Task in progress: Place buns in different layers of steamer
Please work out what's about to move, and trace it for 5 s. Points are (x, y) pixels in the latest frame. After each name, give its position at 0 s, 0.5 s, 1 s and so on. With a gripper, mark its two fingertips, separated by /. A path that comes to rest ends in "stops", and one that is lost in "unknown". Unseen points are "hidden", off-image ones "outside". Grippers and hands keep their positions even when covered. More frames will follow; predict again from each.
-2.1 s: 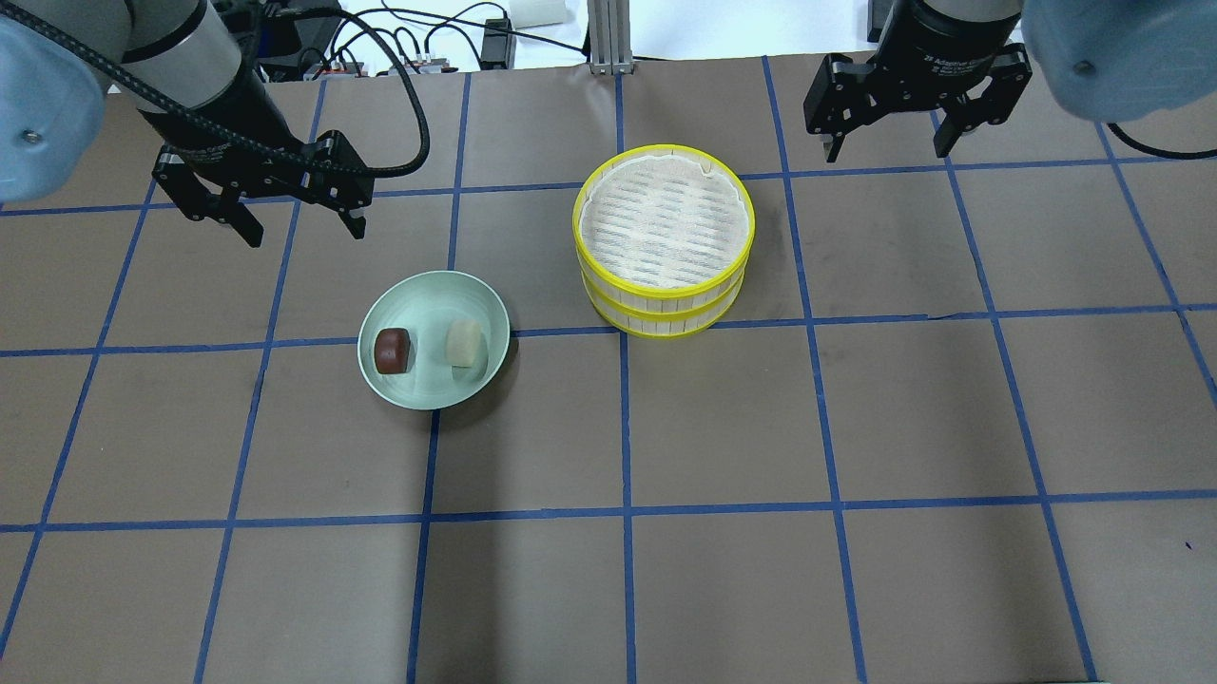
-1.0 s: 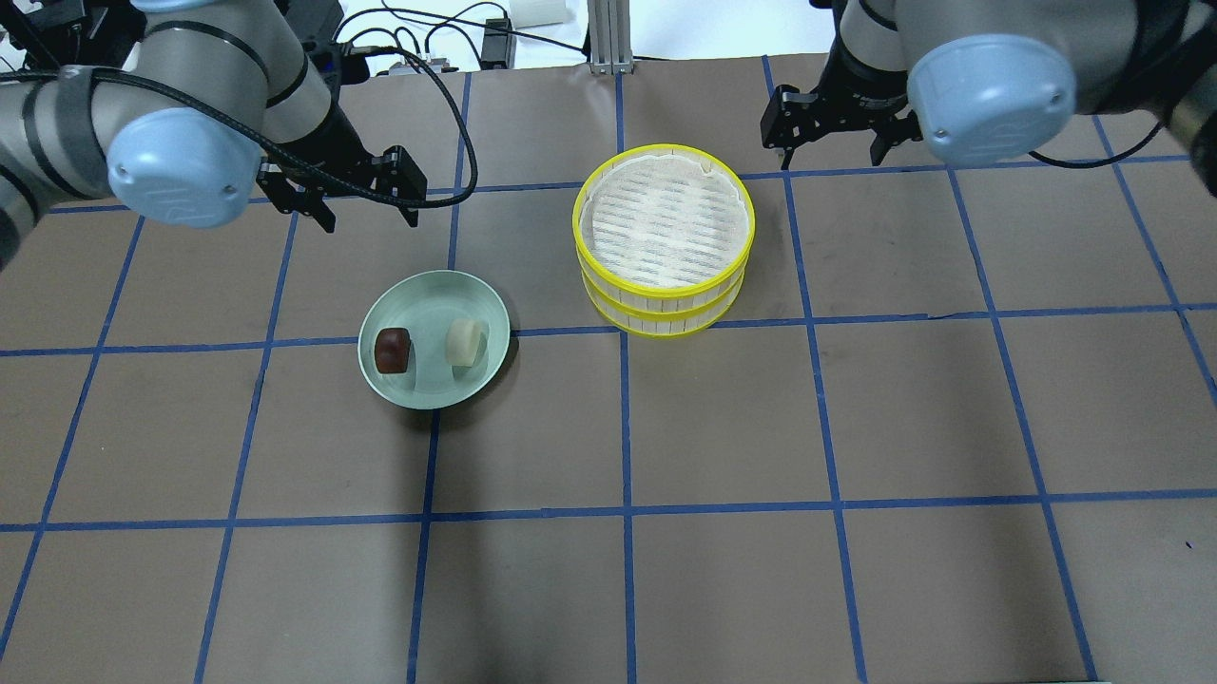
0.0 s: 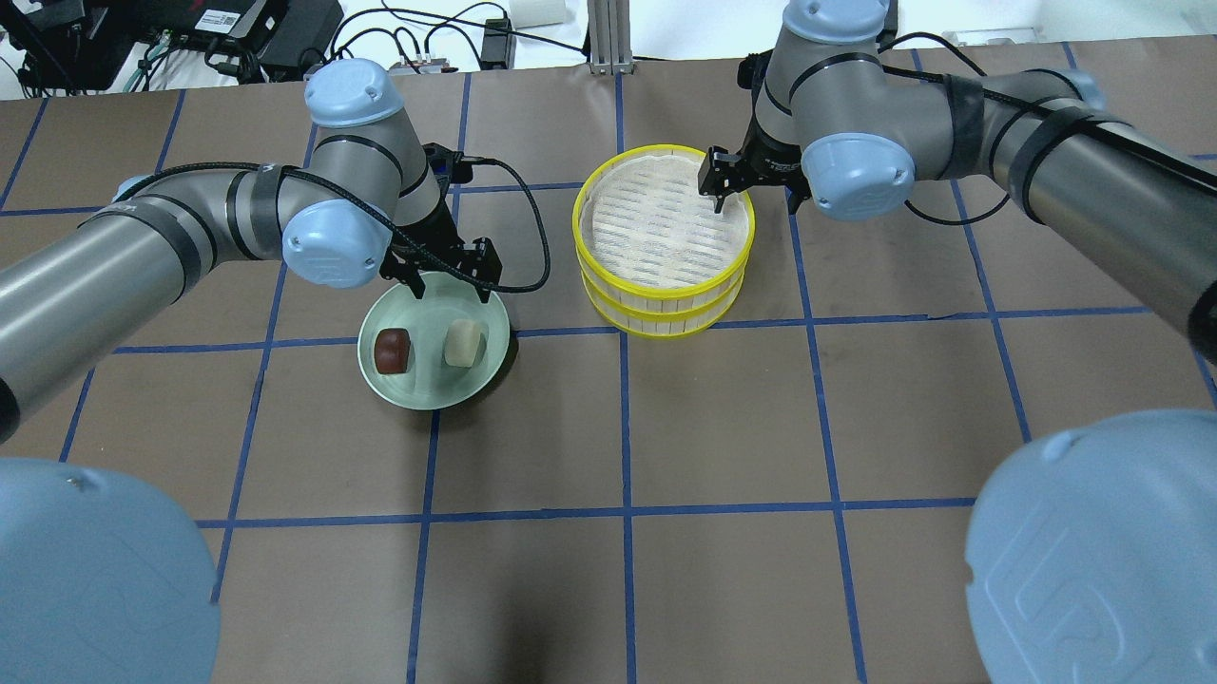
yellow-rimmed steamer layer with cloth liner: (664, 230) (666, 219) (670, 208) (710, 190) (805, 175) (918, 164) (927, 165) (930, 165) (865, 166) (774, 167) (699, 173)
white bun: (464, 344) (464, 344) (464, 343) (458, 318) (496, 260) (560, 193) (604, 202) (619, 221) stops
robot's left gripper: (426, 297)/(486, 300) (434, 322)/(485, 325) (448, 332)/(495, 334) (461, 320)/(475, 321) (468, 234)/(478, 233) (561, 182)/(567, 180) (620, 197)/(625, 194) (619, 209)/(646, 194) (590, 188)/(648, 159) (459, 197)/(527, 194) (344, 226)/(417, 232)
robot's right gripper: (721, 206)/(787, 209) (727, 218)/(775, 222) (750, 215)/(757, 216) (778, 192)/(785, 192) (899, 166)/(907, 166) (1012, 155)/(1021, 155) (1023, 157)/(1032, 156) (1023, 157)/(1032, 157) (1001, 155)/(1010, 155) (895, 156)/(903, 156) (775, 179)/(782, 180)

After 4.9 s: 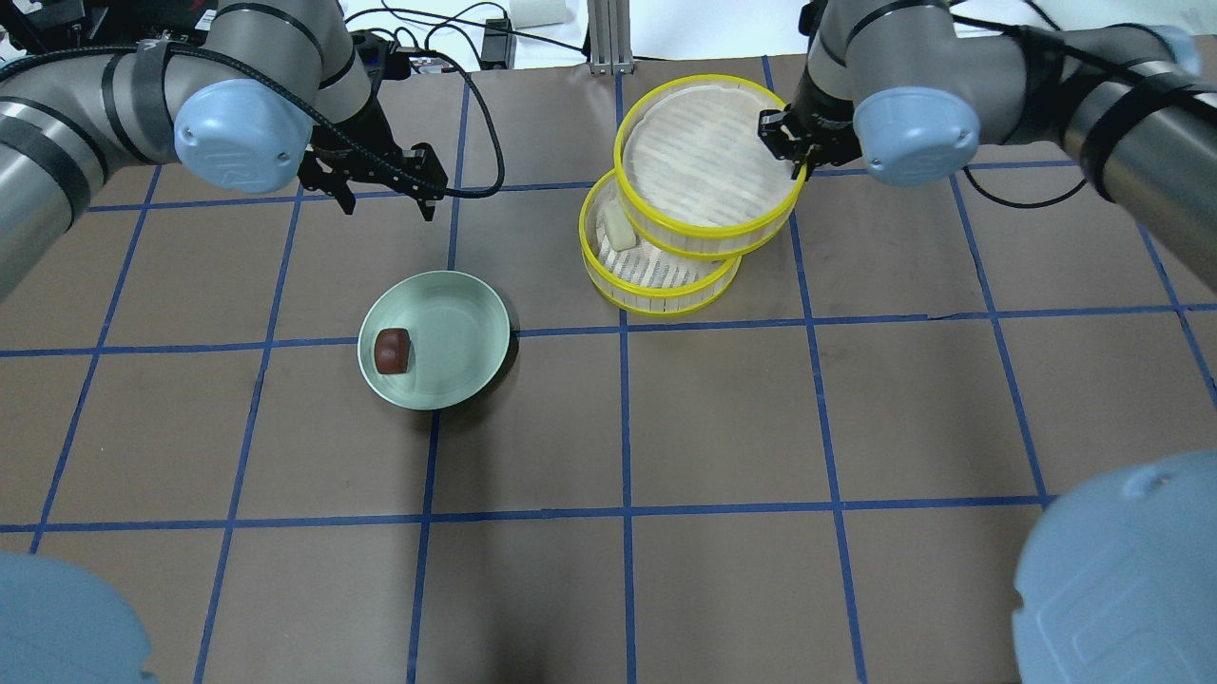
yellow-rimmed steamer layer with cloth liner: (709, 167) (672, 188) (659, 197) (653, 201) (656, 198) (659, 202) stops
brown bun: (392, 352) (392, 352) (392, 352) (392, 352) (399, 351) (405, 340) (393, 302) (380, 275) (373, 267) stops
robot's left gripper: (362, 211)/(435, 215) (352, 295)/(422, 301) (371, 337)/(438, 342) (379, 347)/(443, 353) (386, 352)/(437, 356) (403, 337)/(417, 338) (393, 298)/(404, 298) (376, 269)/(384, 270) (372, 263)/(381, 264) stops
robot's right gripper: (804, 170)/(811, 171) (748, 198)/(755, 199) (743, 206)/(750, 208) (732, 212)/(739, 214) (739, 207)/(746, 208) (741, 212)/(748, 213) stops

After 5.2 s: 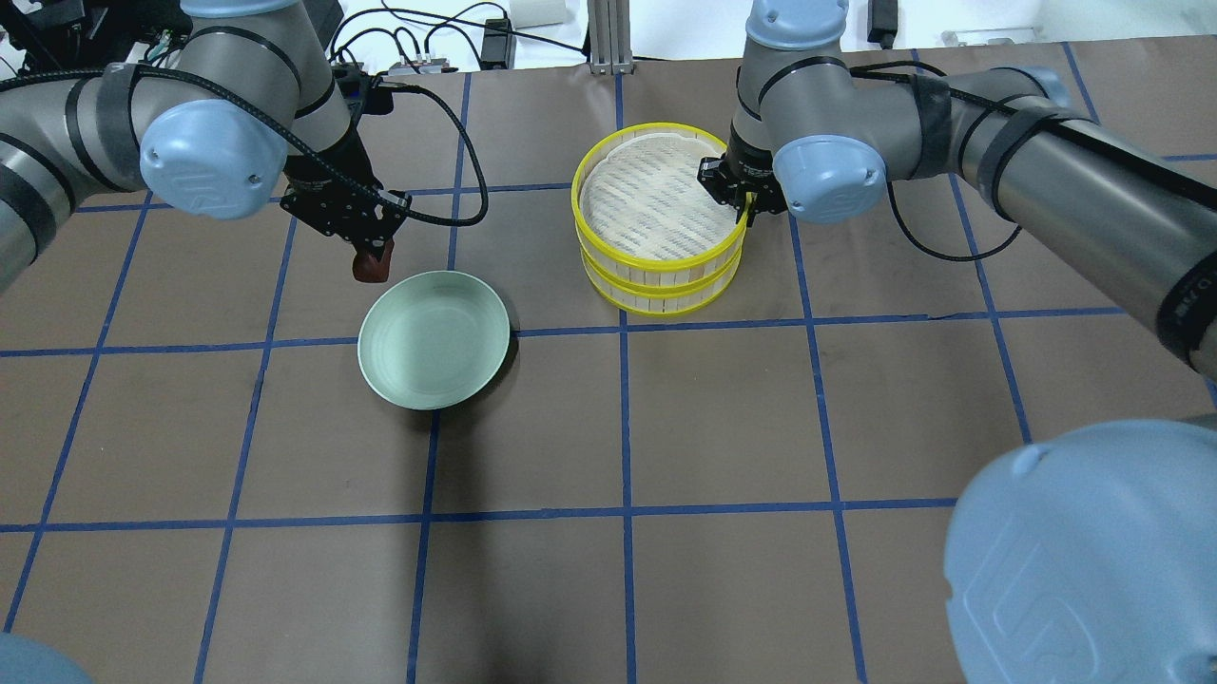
brown bun: (371, 260) (373, 262) (398, 248) (520, 187) (595, 172) (624, 173) (642, 171) (670, 163) stops
robot's left gripper: (372, 257)/(380, 258) (373, 258)/(381, 259) (396, 246)/(404, 246) (519, 175)/(527, 173) (599, 156)/(606, 153) (615, 179)/(634, 170) (598, 175)/(656, 141) (602, 168)/(660, 130) (513, 165)/(580, 140) (344, 191)/(425, 187) (280, 249)/(370, 252)
robot's right gripper: (742, 218)/(748, 220) (734, 219)/(757, 223) (747, 176)/(824, 187) (787, 180)/(885, 194) (793, 210)/(894, 218) (796, 220)/(895, 226) (809, 225)/(908, 228) (811, 224)/(910, 226) (814, 221)/(913, 223) (812, 210)/(911, 212) (812, 206)/(910, 208)

